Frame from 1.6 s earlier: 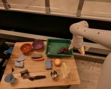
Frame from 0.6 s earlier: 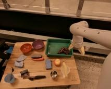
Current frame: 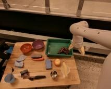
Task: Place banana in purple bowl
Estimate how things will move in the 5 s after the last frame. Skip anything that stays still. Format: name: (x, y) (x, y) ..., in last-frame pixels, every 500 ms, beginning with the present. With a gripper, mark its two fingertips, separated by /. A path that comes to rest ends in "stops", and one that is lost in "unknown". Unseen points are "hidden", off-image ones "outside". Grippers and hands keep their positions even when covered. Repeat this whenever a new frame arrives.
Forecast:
robot's right gripper: (71, 50)/(83, 55) (71, 50)/(83, 55) (70, 50)/(83, 55) (64, 56)/(78, 58) (62, 59)/(76, 59) (62, 59)/(76, 60) (62, 60)/(75, 61) (60, 62)/(73, 62) (59, 64)/(72, 65) (62, 65)/(68, 66) (66, 63)/(66, 63)

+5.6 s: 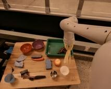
yellow banana peel: (68, 55) (64, 49) (61, 45) (55, 45) (47, 45) (43, 45) (41, 43) (37, 42) (33, 42) (33, 42) (34, 40)
robot's right gripper: (69, 51)/(70, 51) (65, 40)/(66, 40) (65, 40)/(66, 40) (59, 40)/(60, 40) (48, 39)/(48, 39) (47, 39)/(47, 40) (44, 38)/(44, 38) (39, 35)/(39, 36) (36, 36)/(38, 37) (36, 36)/(38, 37) (37, 35)/(39, 35)

